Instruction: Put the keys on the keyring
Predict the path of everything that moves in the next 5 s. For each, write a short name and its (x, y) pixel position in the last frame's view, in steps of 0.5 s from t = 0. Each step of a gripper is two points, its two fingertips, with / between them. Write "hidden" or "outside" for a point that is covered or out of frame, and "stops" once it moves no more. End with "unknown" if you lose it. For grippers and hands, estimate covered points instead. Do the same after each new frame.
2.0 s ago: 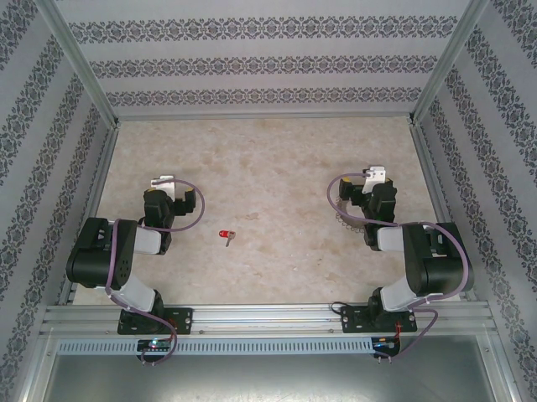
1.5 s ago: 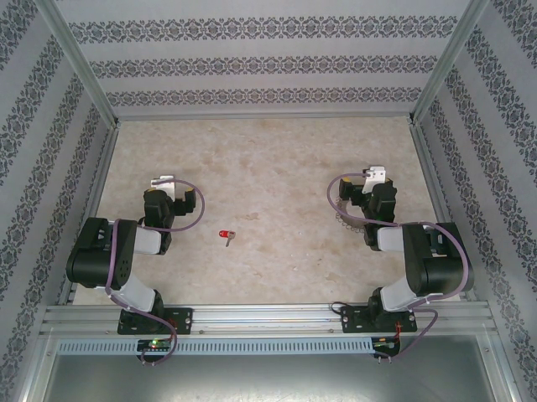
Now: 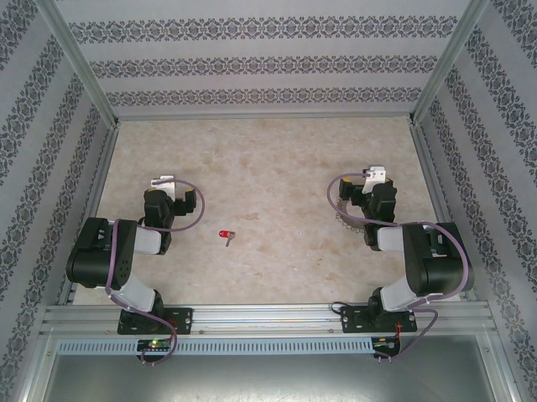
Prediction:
metal disc with keyrings: (359, 210) (359, 210) (359, 210) (359, 210) (359, 210) (359, 210) (359, 210) (359, 209) (356, 211) (344, 216) (292, 211)
robot's left gripper: (160, 189)/(188, 189) (155, 179)/(185, 179) (198, 169)/(224, 172) (239, 197)/(260, 206) (238, 197)/(260, 206) (235, 194)/(257, 203) (234, 195)/(256, 204) (233, 195)/(256, 204) (230, 195)/(254, 204) (228, 196)/(252, 205) (231, 192)/(250, 203)
robot's right gripper: (348, 178)/(377, 178) (357, 170)/(388, 173) (348, 181)/(378, 184) (334, 206)/(351, 204) (335, 209)/(347, 206) (338, 210)/(344, 208) (338, 208)/(342, 207) (336, 209)/(343, 207) (335, 206)/(337, 206) (331, 203)/(331, 203) (295, 197)/(295, 197)

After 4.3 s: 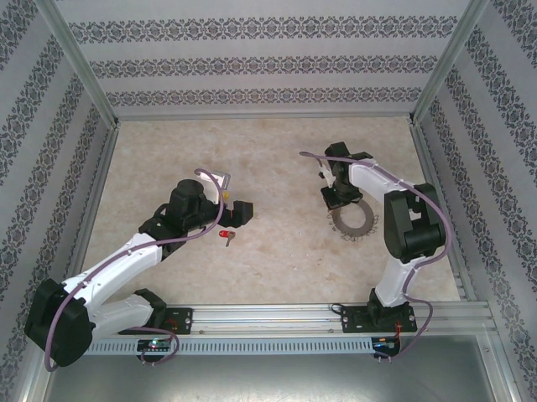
metal disc with keyrings: (352, 216) (316, 213) (274, 213) (271, 230) (270, 247) (269, 248) (271, 251) (270, 248) (268, 249) (267, 252) (264, 247)
robot's left gripper: (229, 196)/(253, 205) (229, 195)/(252, 205) (233, 189)/(246, 202) (250, 213)/(255, 229) (259, 229)/(262, 242) (257, 230)/(258, 237) (260, 228)/(261, 233) (264, 235)/(265, 239) (266, 237)/(266, 243) (268, 239)/(268, 239) (265, 237)/(265, 238)
robot's right gripper: (336, 205)/(336, 205) (309, 194)/(309, 194) (281, 212)/(281, 212) (271, 225)/(271, 225) (270, 236)/(270, 235) (271, 237)/(271, 237) (271, 242)/(271, 242) (269, 240)/(269, 240) (269, 238)/(269, 238) (270, 239)/(270, 239) (274, 240)/(274, 230)

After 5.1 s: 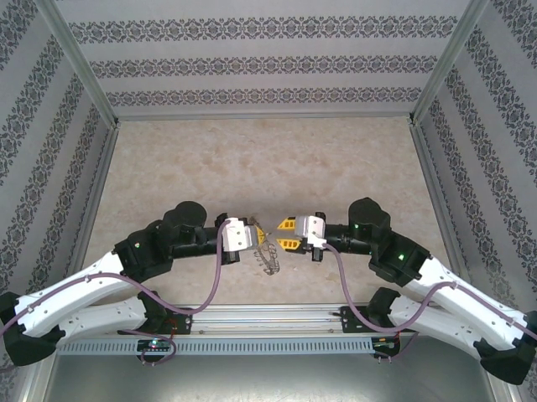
metal disc with keyrings: (263, 246) (261, 251) (263, 252) (265, 254) (260, 254) (255, 255) (267, 255) (259, 256) (261, 256) (255, 261) (257, 264)
robot's left gripper: (263, 236)/(263, 237) (258, 242)/(258, 243) (257, 245)/(257, 246) (257, 246)/(257, 247) (254, 240)/(255, 252) (257, 239)/(258, 250) (261, 243)/(262, 247) (262, 245)/(263, 248) (261, 247)/(261, 248) (254, 249)/(254, 250) (253, 251)/(253, 252)
robot's right gripper: (277, 240)/(278, 230) (272, 247)/(272, 238) (267, 249)/(267, 239) (263, 247)/(263, 241) (266, 245)/(266, 245) (264, 246)/(264, 246) (265, 244)/(265, 244) (266, 245)/(266, 245) (267, 248)/(268, 239) (271, 253)/(271, 243) (261, 257)/(261, 247)

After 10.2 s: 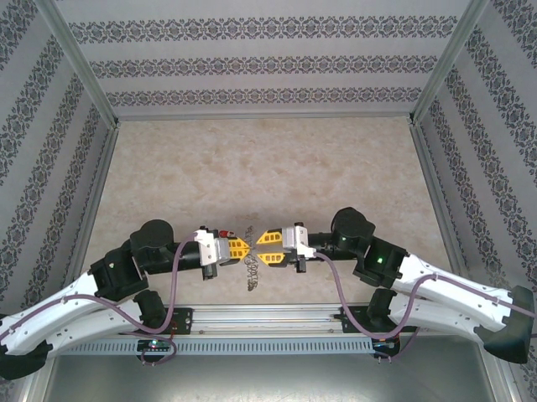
metal disc with keyrings: (251, 259) (241, 250) (200, 236) (189, 229) (180, 227) (172, 231) (173, 229) (191, 233) (218, 235) (220, 233) (218, 230)
key with red tag: (227, 236) hidden (227, 236) (227, 236) (227, 236) hidden (230, 236) (251, 241) hidden hidden hidden
robot's left gripper: (249, 249)/(250, 250) (239, 241)/(240, 241) (198, 223)/(198, 223) (179, 217)/(179, 217) (174, 218)/(175, 219) (168, 218)/(169, 218) (170, 218)/(171, 218) (186, 219)/(187, 219) (212, 221)/(213, 222) stops
robot's right gripper: (257, 255)/(257, 245) (267, 236)/(272, 219) (250, 220)/(260, 206) (232, 234)/(239, 224) (230, 238)/(237, 230) (230, 237)/(234, 232) (237, 235)/(238, 235) (256, 239)/(256, 239) (271, 244)/(271, 244) stops

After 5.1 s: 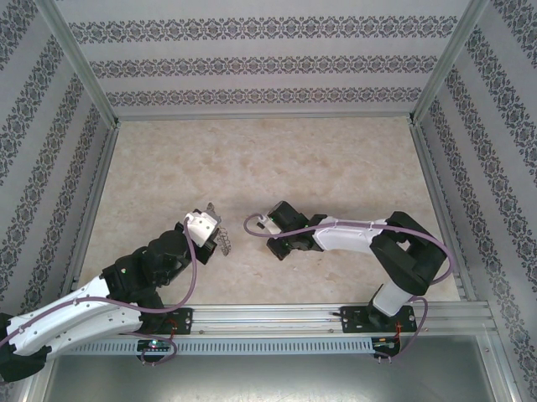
metal disc with keyrings: (218, 229) (226, 236) (234, 242) (243, 251) (252, 259) (257, 263) stops
key with red tag: hidden hidden (277, 237) (272, 245) (267, 252) (263, 255) stops
robot's left gripper: (216, 221)/(217, 222) (216, 221)/(217, 222) (229, 229)/(229, 230) (246, 248)/(246, 249) (255, 253)/(255, 254) stops
robot's right gripper: (272, 245)/(273, 244) (272, 241)/(272, 241) (274, 233)/(274, 233) (276, 250)/(276, 250) (268, 251)/(268, 251) (264, 255)/(264, 255) stops

